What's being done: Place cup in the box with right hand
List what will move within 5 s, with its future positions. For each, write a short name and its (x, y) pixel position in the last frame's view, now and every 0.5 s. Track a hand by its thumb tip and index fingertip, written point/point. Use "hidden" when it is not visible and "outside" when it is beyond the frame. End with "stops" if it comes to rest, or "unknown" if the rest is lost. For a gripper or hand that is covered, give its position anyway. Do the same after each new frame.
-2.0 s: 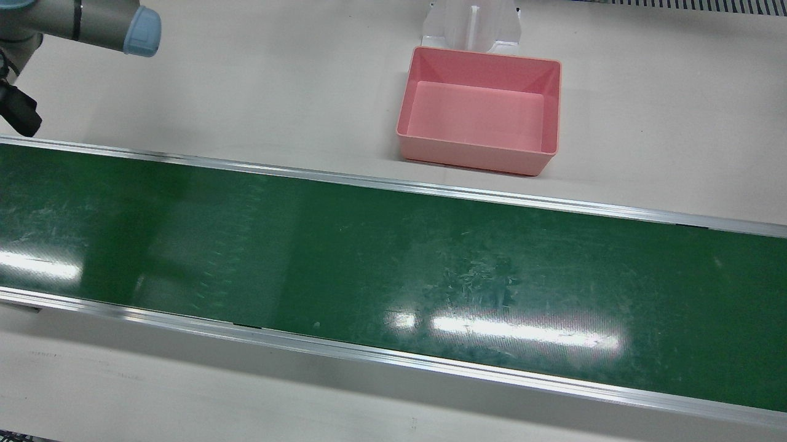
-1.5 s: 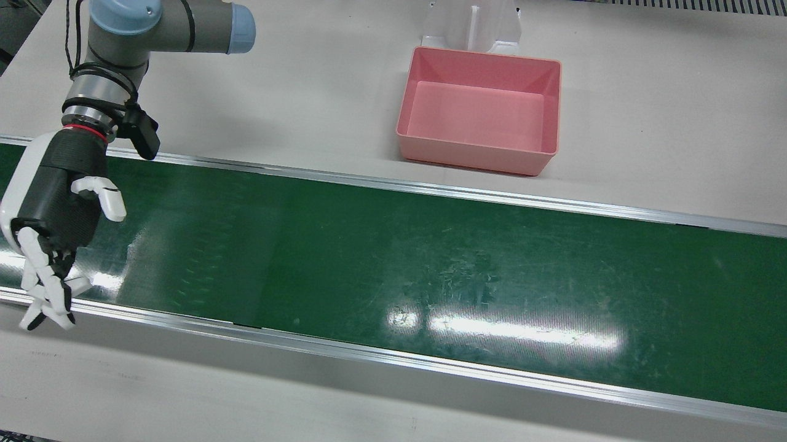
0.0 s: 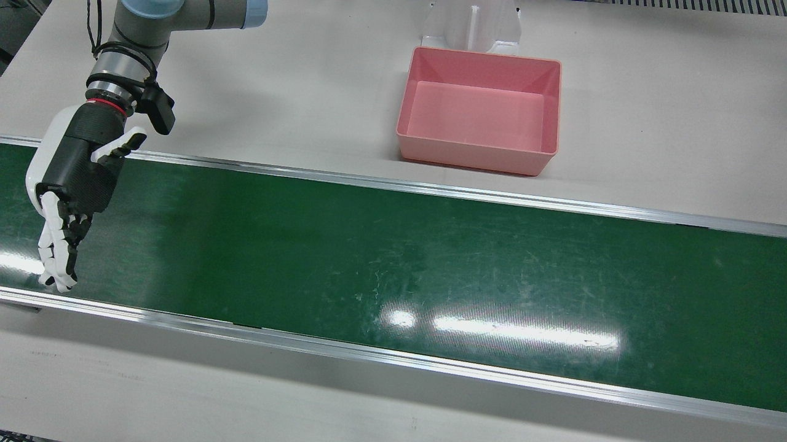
light blue plastic cup: hidden hidden hidden hidden hidden hidden hidden (779, 338) (759, 334) (737, 330) (710, 326)
five-fingered robot hand: (144, 134)/(68, 287) (164, 145)/(90, 289) (185, 157)/(113, 291) (201, 170)/(130, 298) (210, 185)/(139, 312) (224, 194)/(158, 314) (238, 204)/(176, 316) (247, 204)/(186, 317) (248, 194)/(185, 317) (244, 189)/(178, 317) (226, 196)/(158, 318)

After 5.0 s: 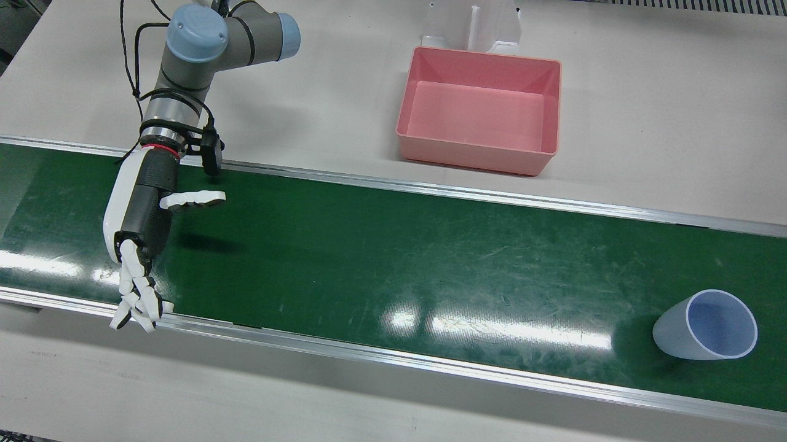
light blue plastic cup: (707, 325) (677, 321) (647, 316) (618, 312) (590, 308) (563, 304) (536, 300) (507, 295) (477, 291) (448, 287) (420, 283)
five-fingered robot hand: (224, 196)/(156, 318) (212, 214)/(148, 319) (201, 231)/(140, 319) (209, 235)/(152, 319) (220, 238)/(166, 318) (223, 238)/(168, 319) (224, 237)/(166, 320) (228, 236)/(163, 321) (235, 233)/(162, 321) (237, 225)/(168, 319) (238, 218)/(175, 317)

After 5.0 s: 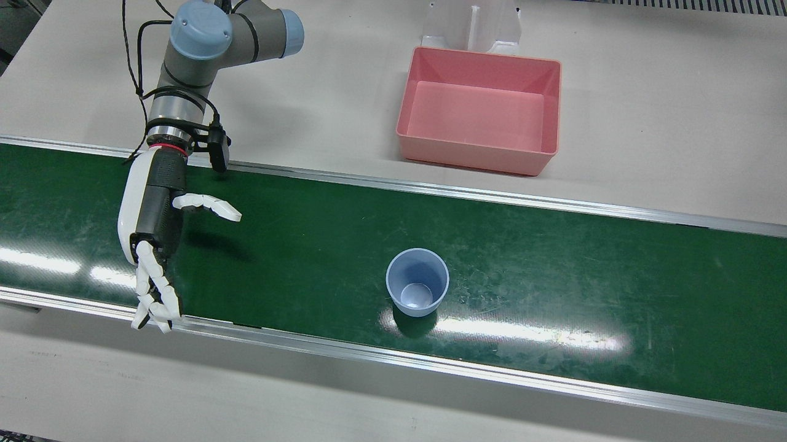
light blue plastic cup: (417, 282) (389, 278) (362, 274) (336, 270) (310, 267) (286, 263) (262, 260) (240, 257) (217, 253) (194, 250) (171, 247)
five-fingered robot hand: (239, 217)/(176, 317) (260, 211)/(193, 318) (265, 211)/(199, 318) (267, 212)/(204, 318) (269, 205)/(209, 317) (271, 196)/(216, 313) (273, 187)/(228, 305) (259, 196)/(209, 308) (237, 214)/(172, 317) (187, 205)/(123, 310) (112, 174)/(63, 290)

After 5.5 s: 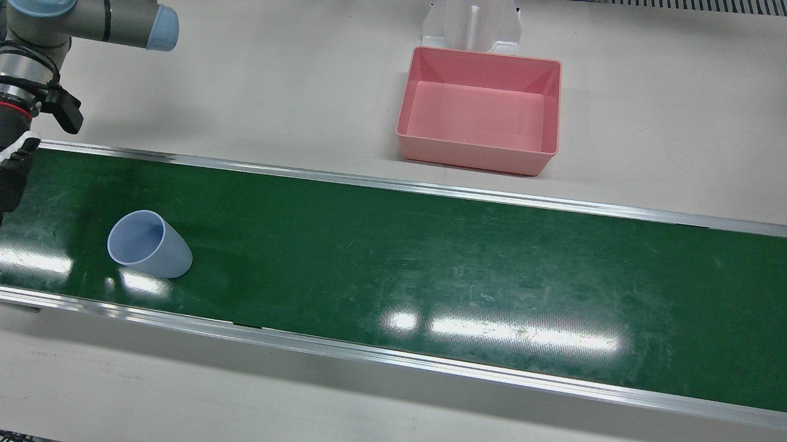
light blue plastic cup: (148, 244) (125, 241) (103, 238) (82, 235) (65, 231) (53, 225) (40, 219) (36, 191) (142, 138) (342, 95) (412, 81)
five-fingered robot hand: (36, 141)/(0, 270) (51, 151)/(0, 279) (67, 160)/(8, 286) (86, 166)/(28, 290) (89, 175)/(37, 286) (75, 188)/(32, 273) (61, 200)/(27, 259) (59, 177)/(32, 227) (171, 116)/(162, 176) (374, 69)/(395, 132) (436, 56)/(457, 114)

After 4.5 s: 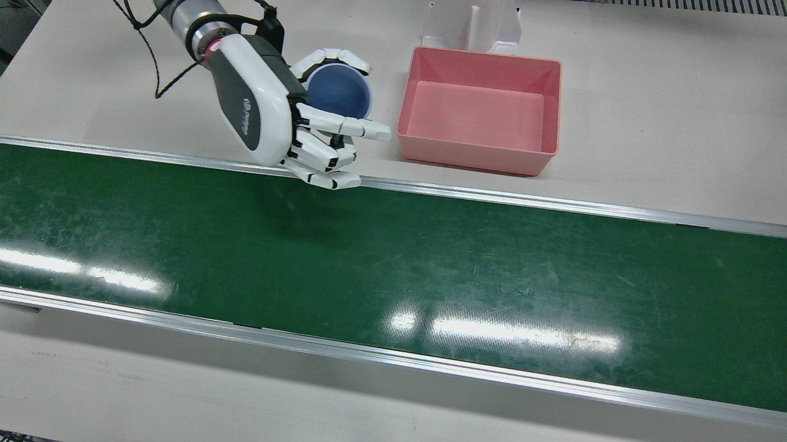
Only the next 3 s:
light blue plastic cup: (337, 96) (406, 82) (476, 69) (482, 93) (479, 95) (474, 88) (472, 85)
five-fingered robot hand: (369, 70)/(390, 134) (431, 57)/(452, 116) (493, 43)/(514, 98) (482, 18)/(511, 97) (356, 62)/(363, 143) (188, 134)/(161, 207) outside

